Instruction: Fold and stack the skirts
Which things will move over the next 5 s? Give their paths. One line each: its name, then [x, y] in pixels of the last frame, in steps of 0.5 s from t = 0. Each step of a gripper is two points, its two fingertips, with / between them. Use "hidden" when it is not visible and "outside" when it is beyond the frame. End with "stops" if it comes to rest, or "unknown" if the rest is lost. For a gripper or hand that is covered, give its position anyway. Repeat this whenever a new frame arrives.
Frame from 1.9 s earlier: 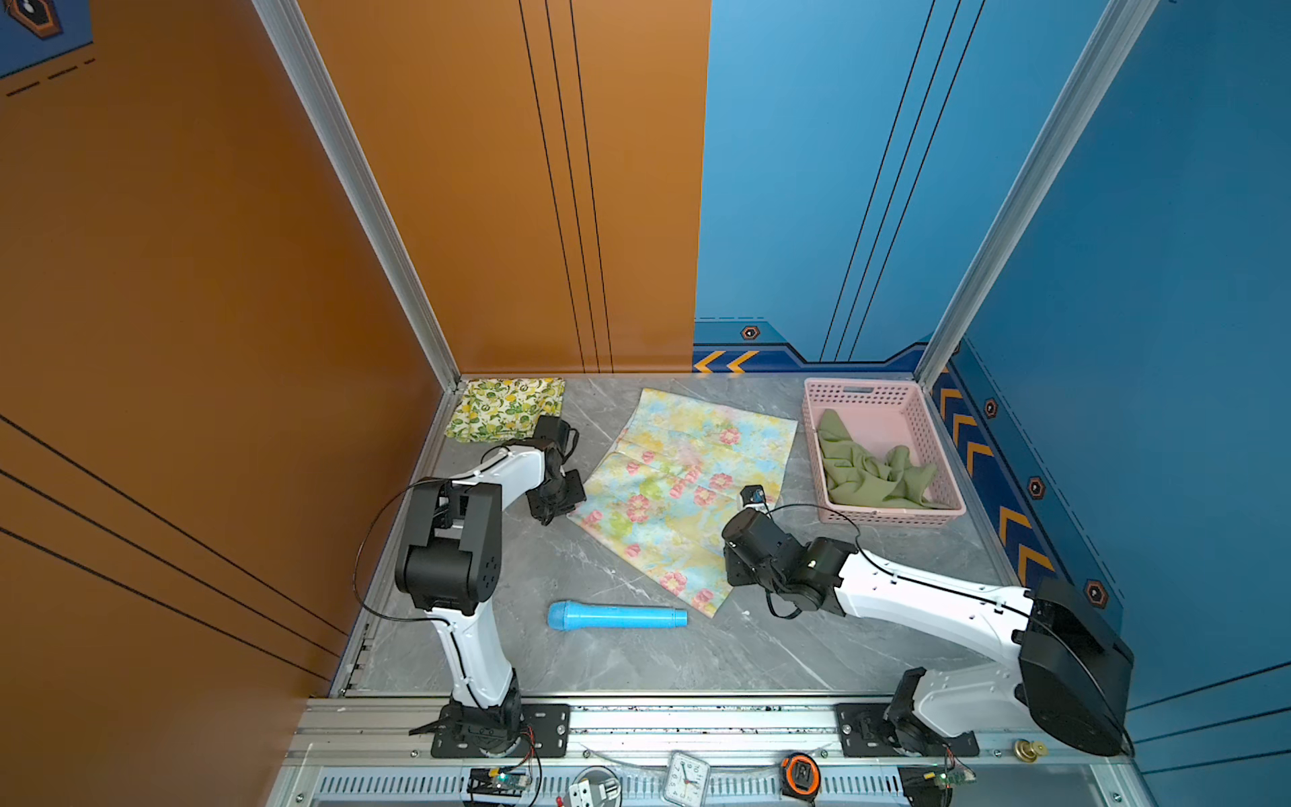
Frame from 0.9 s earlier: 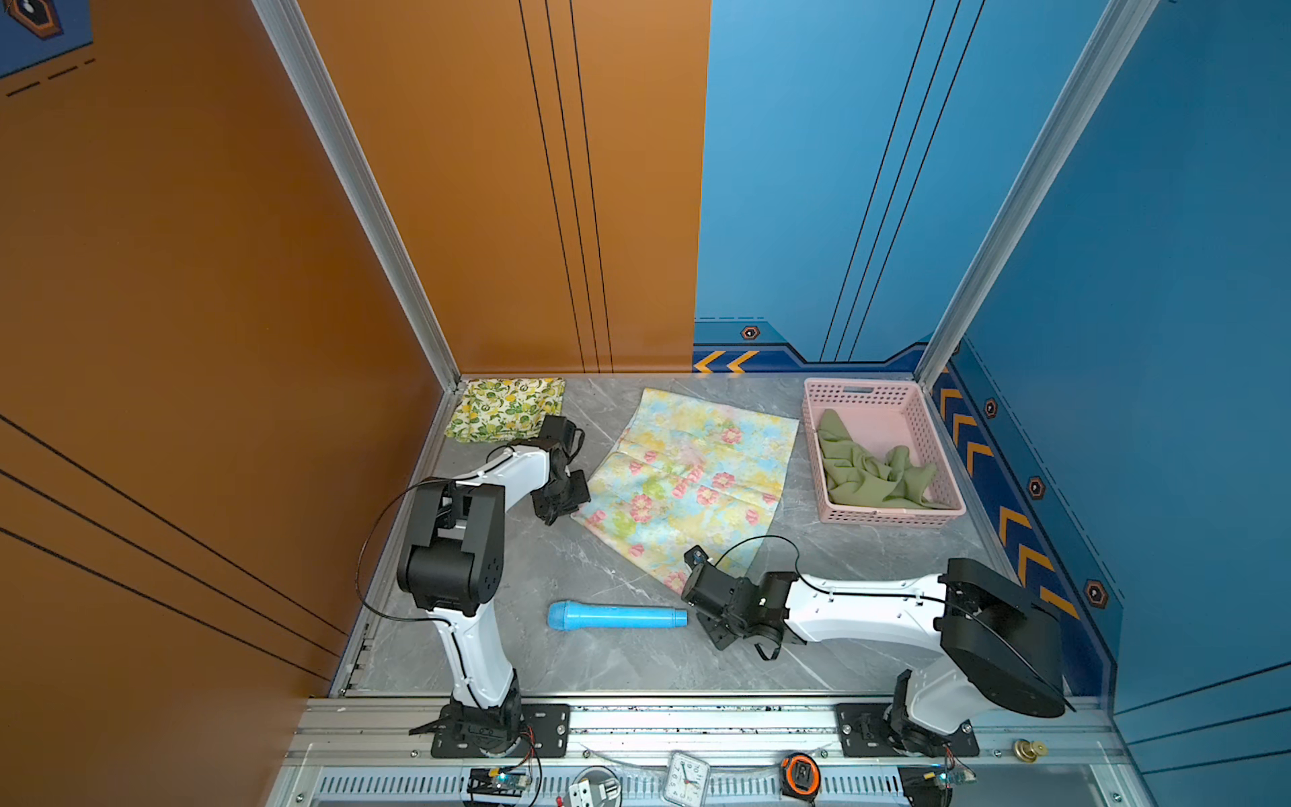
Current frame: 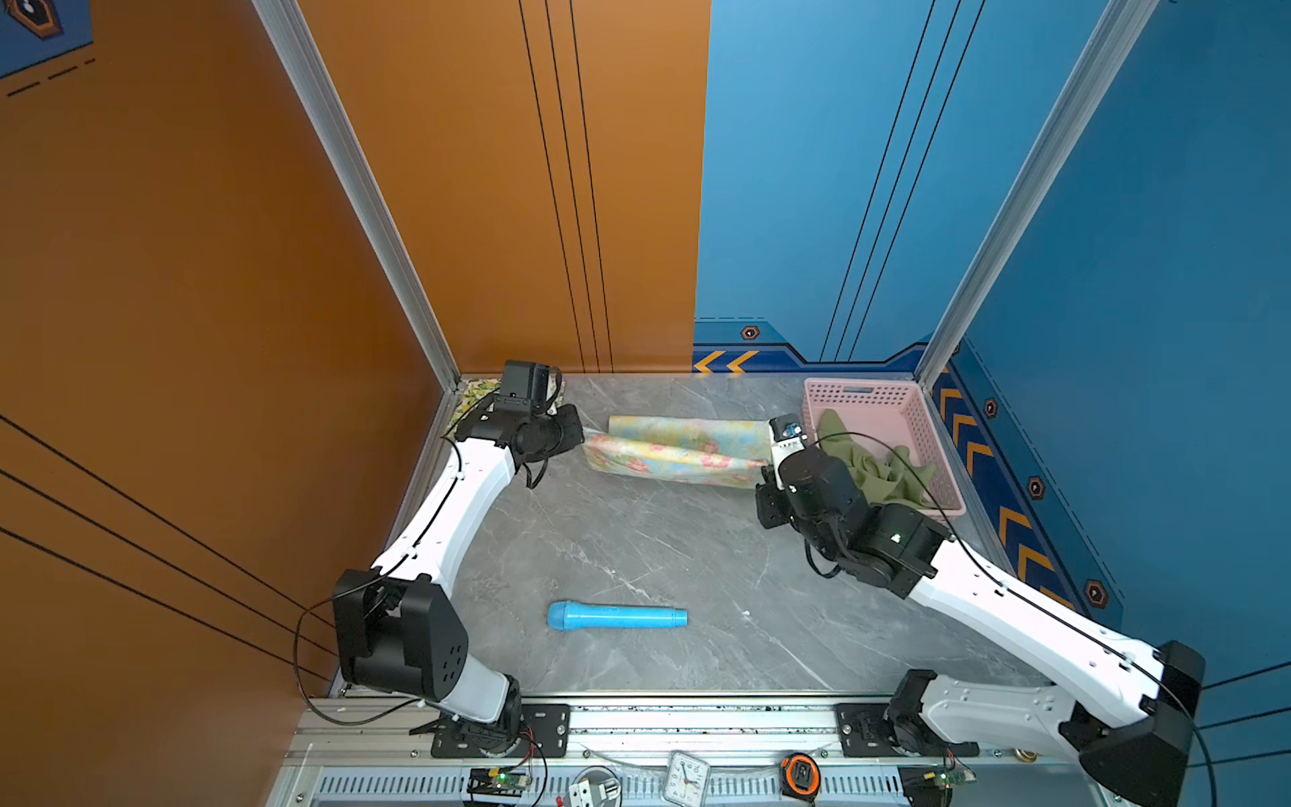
pastel floral skirt: [682, 450] [680, 431] [680, 430] [680, 434] [681, 487] [682, 508] stops
robot's left gripper: [573, 433]/[574, 433] [570, 338]/[571, 338] [578, 312]/[579, 312] [588, 448]/[588, 448] [572, 504]/[614, 485] [580, 452]/[616, 436] [585, 439]/[610, 427] [598, 421]/[609, 415] [607, 415]/[608, 415] stops
robot's right gripper: [764, 470]/[765, 470] [824, 356]/[824, 356] [787, 305]/[788, 305] [772, 437]/[773, 436] [752, 501]/[788, 493] [717, 435]/[746, 437] [728, 421]/[753, 426] [732, 413]/[753, 420] [739, 405]/[758, 414] [747, 393]/[763, 402] [752, 395]/[753, 396]

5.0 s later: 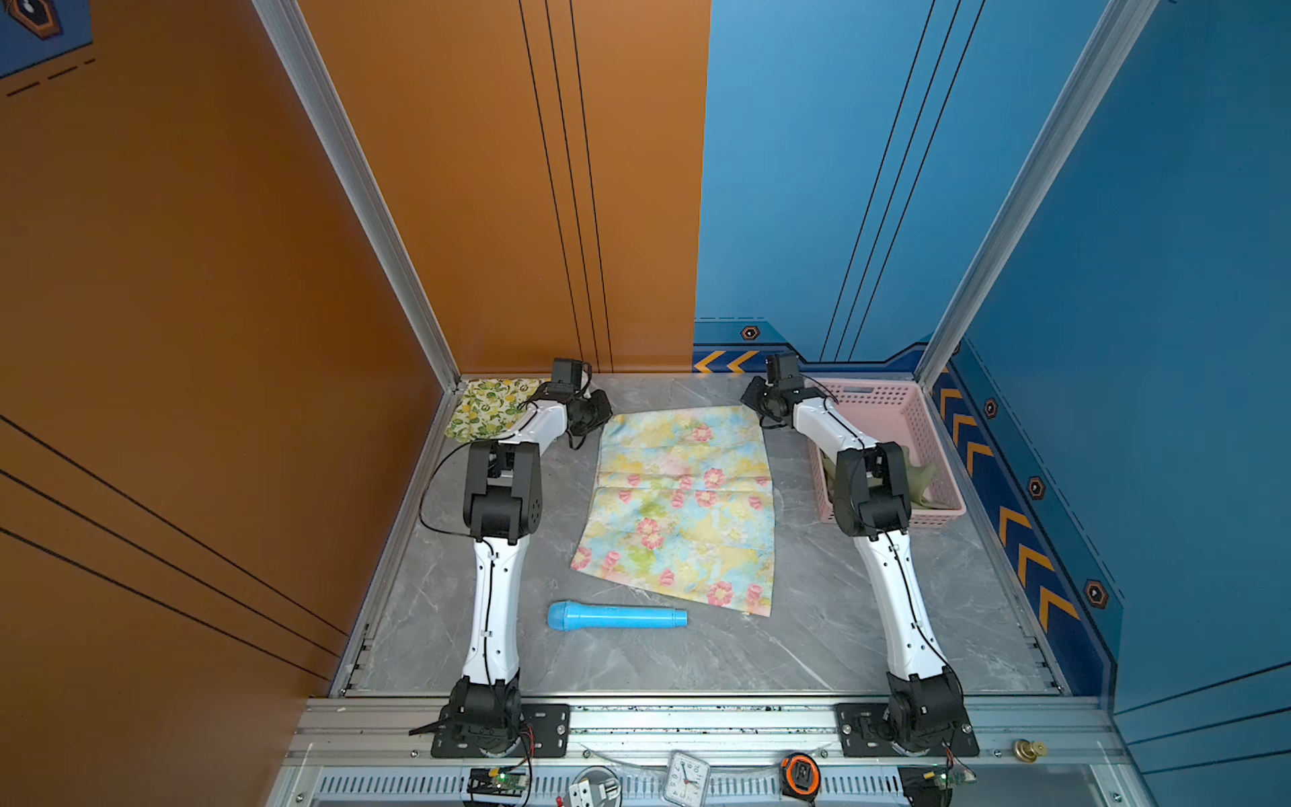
pastel floral skirt: [680, 508] [687, 487] [692, 444] [688, 464] [686, 482] [686, 482] [686, 482] [686, 482] [686, 486] [688, 497] [688, 498]
robot's left gripper: [610, 415]/[611, 415] [611, 398]/[612, 398] [607, 378]/[607, 378] [603, 418]/[603, 418] [593, 470]/[606, 465] [582, 487]/[605, 474] [599, 504]/[605, 501] [602, 486]/[602, 486] [601, 473]/[601, 473] [597, 502]/[597, 502] [580, 507]/[609, 495]
robot's right gripper: [752, 395]/[753, 396] [751, 375]/[752, 375] [769, 332]/[769, 332] [768, 388]/[768, 388] [771, 457]/[777, 458] [762, 492]/[783, 500] [767, 517]/[778, 521] [772, 504]/[774, 505] [775, 485]/[775, 485] [781, 517]/[783, 518] [774, 522]/[802, 529]

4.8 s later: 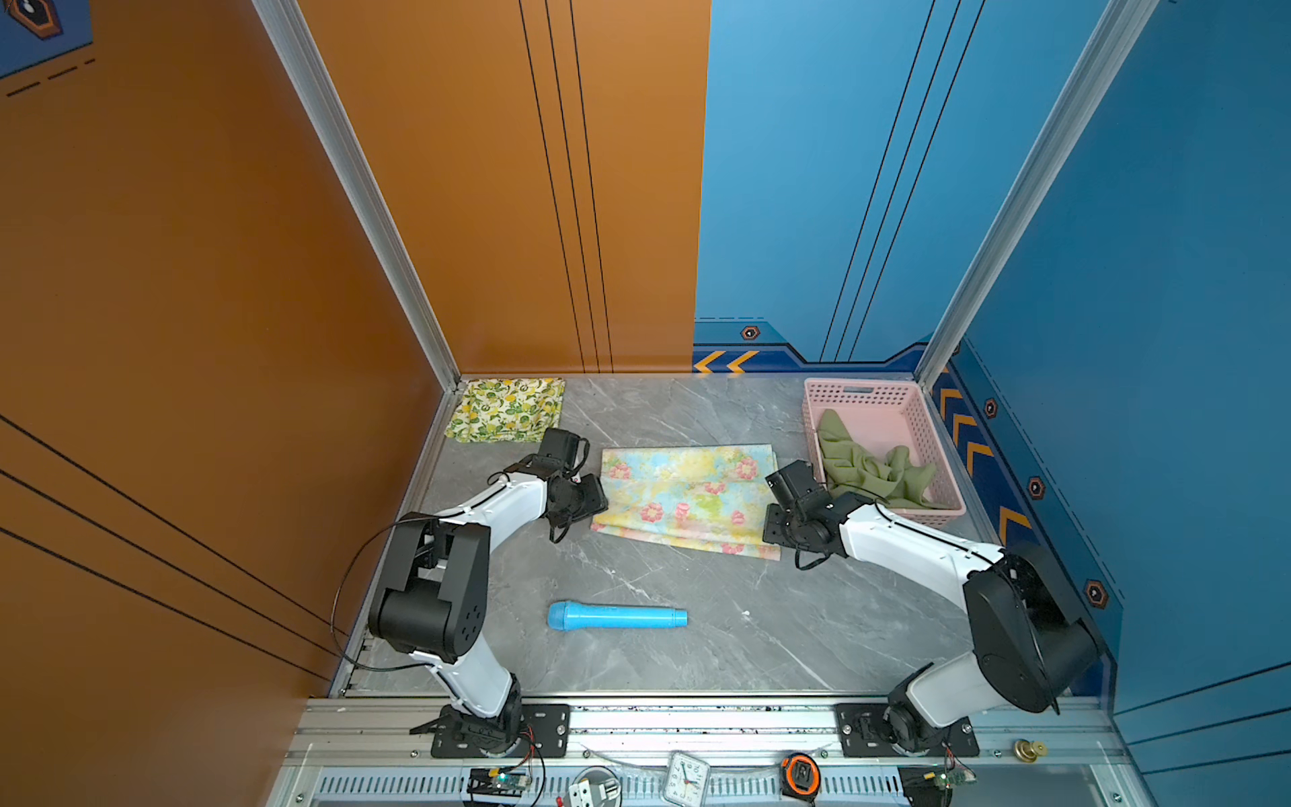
pastel floral skirt: [688, 498] [688, 498] [689, 498] [688, 497] [668, 493] [670, 491] [665, 485] stops
robot's left gripper: [583, 514]/[607, 503] [584, 497]/[614, 485] [597, 503]/[617, 497] [606, 501]/[607, 501] [587, 468]/[588, 468] [619, 450]/[620, 451] [667, 463]/[668, 464] [677, 462]/[710, 484] [658, 447]/[695, 460] [603, 463]/[638, 454] [609, 470]/[637, 455]
robot's right gripper: [768, 527]/[794, 532] [771, 511]/[797, 519] [764, 514]/[787, 522] [763, 509]/[786, 518] [758, 507]/[778, 516] [724, 496]/[732, 501] [708, 492]/[711, 494] [698, 482]/[709, 492] [699, 481]/[711, 492] [698, 482]/[714, 493] [698, 487]/[722, 494]

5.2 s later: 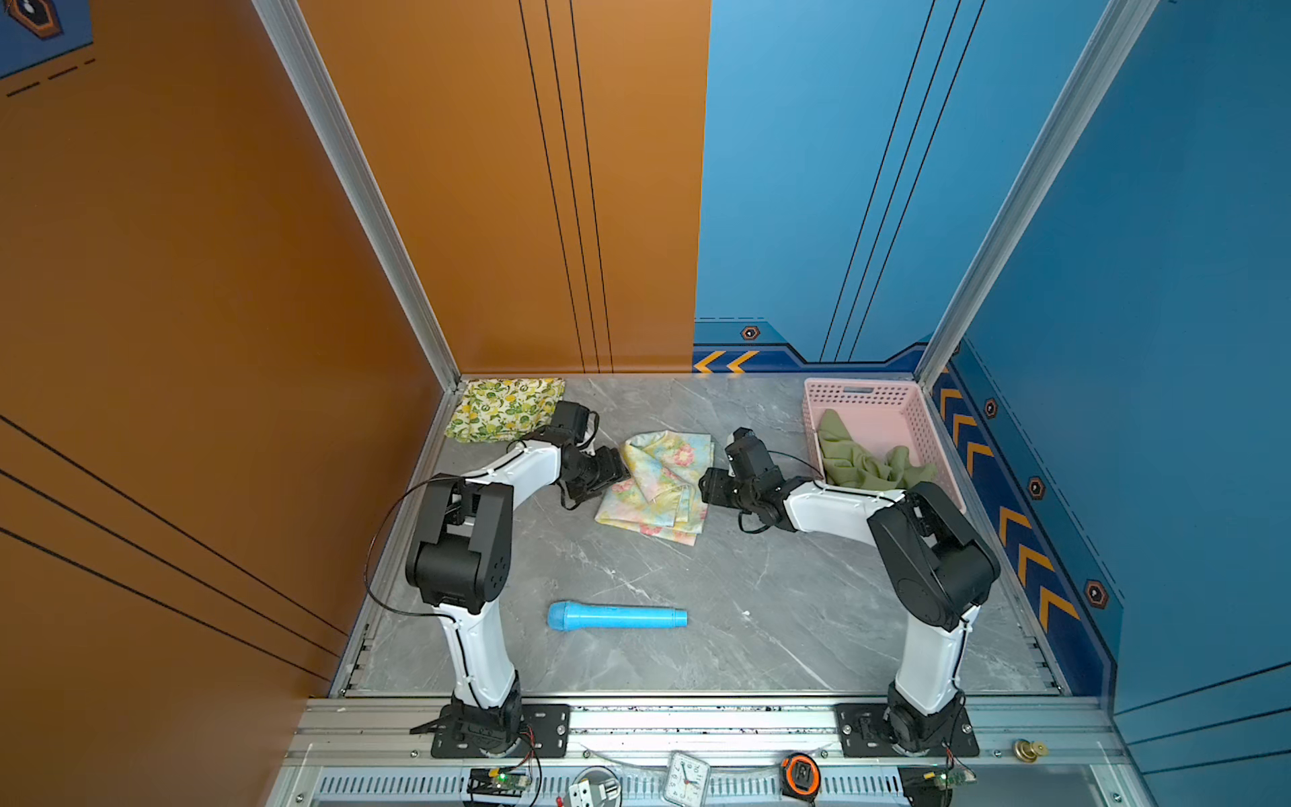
pastel floral skirt: [660, 486] [674, 484] [686, 490] [686, 490] [687, 489] [685, 484] stops
robot's left gripper: [603, 491]/[630, 475] [632, 509]/[640, 506] [613, 496]/[638, 490] [619, 453]/[639, 469] [648, 487]/[657, 508] [654, 458]/[654, 458] [640, 419]/[667, 431] [632, 437]/[665, 439] [663, 482]/[698, 501] [676, 493]/[707, 514] [687, 485]/[712, 499]
robot's right gripper: [701, 483]/[726, 488] [709, 476]/[735, 480] [722, 478]/[752, 482] [717, 485]/[747, 487] [718, 483]/[748, 485] [726, 486]/[757, 488] [726, 487]/[756, 489] [727, 484]/[756, 487] [730, 486]/[754, 496] [750, 494]/[774, 507] [752, 491]/[776, 504]

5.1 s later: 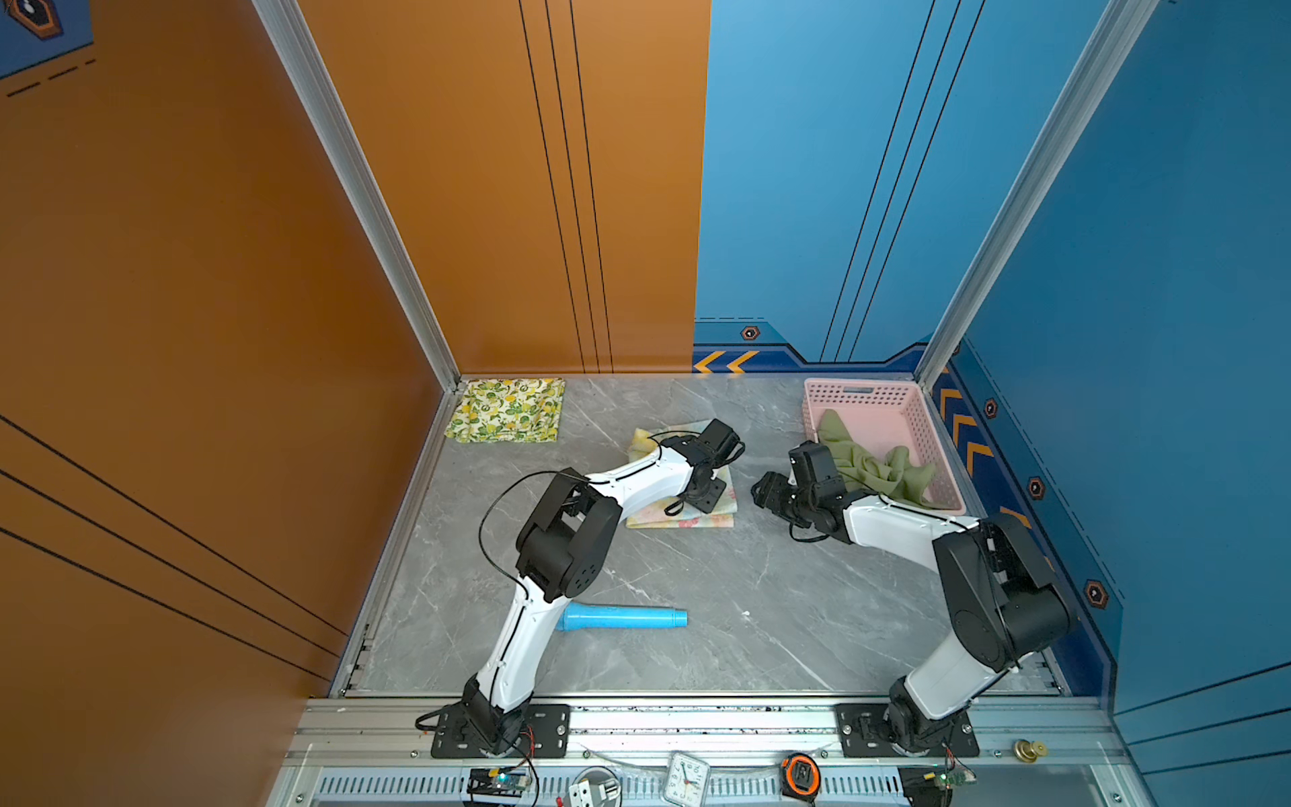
pastel floral skirt: [680, 478] [674, 476] [656, 476] [639, 476] stops
robot's left gripper: [690, 489]/[707, 499] [689, 479]/[689, 479] [566, 489]/[592, 474] [524, 509]/[549, 487] [540, 508]/[558, 493] [550, 487]/[550, 487] [544, 485]/[547, 483] [545, 502]/[555, 494] [548, 500]/[553, 495] [541, 504]/[556, 492] [549, 494]/[549, 493]
robot's right gripper: [753, 490]/[777, 503] [753, 490]/[778, 502] [725, 485]/[751, 495] [716, 492]/[741, 500] [714, 499]/[732, 504] [719, 496]/[720, 496] stops

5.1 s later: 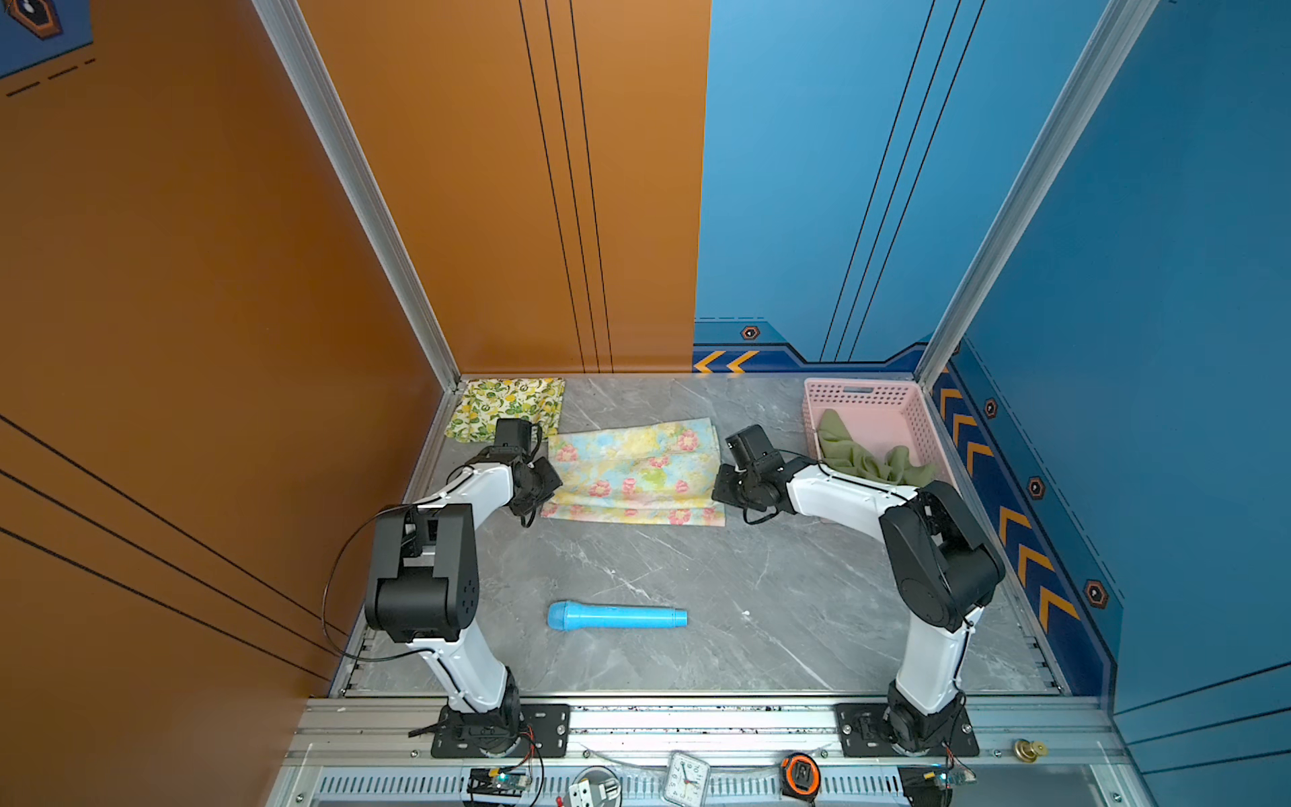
robot's left gripper: [549, 492]/[549, 491] [545, 481]/[545, 481] [546, 508]/[546, 508] [544, 514]/[544, 514] [544, 512]/[544, 512] [541, 500]/[542, 500] [542, 521]/[542, 520] [527, 523]/[547, 509] [520, 488]/[552, 470] [533, 498]/[564, 484] [542, 502]/[563, 494]
robot's right gripper: [721, 491]/[722, 491] [722, 487]/[722, 487] [725, 497]/[726, 497] [722, 525]/[722, 526] [723, 518]/[723, 518] [721, 507]/[722, 507] [722, 542]/[723, 542] [722, 532]/[742, 535] [717, 498]/[738, 504] [714, 512]/[727, 516] [713, 508]/[719, 510]

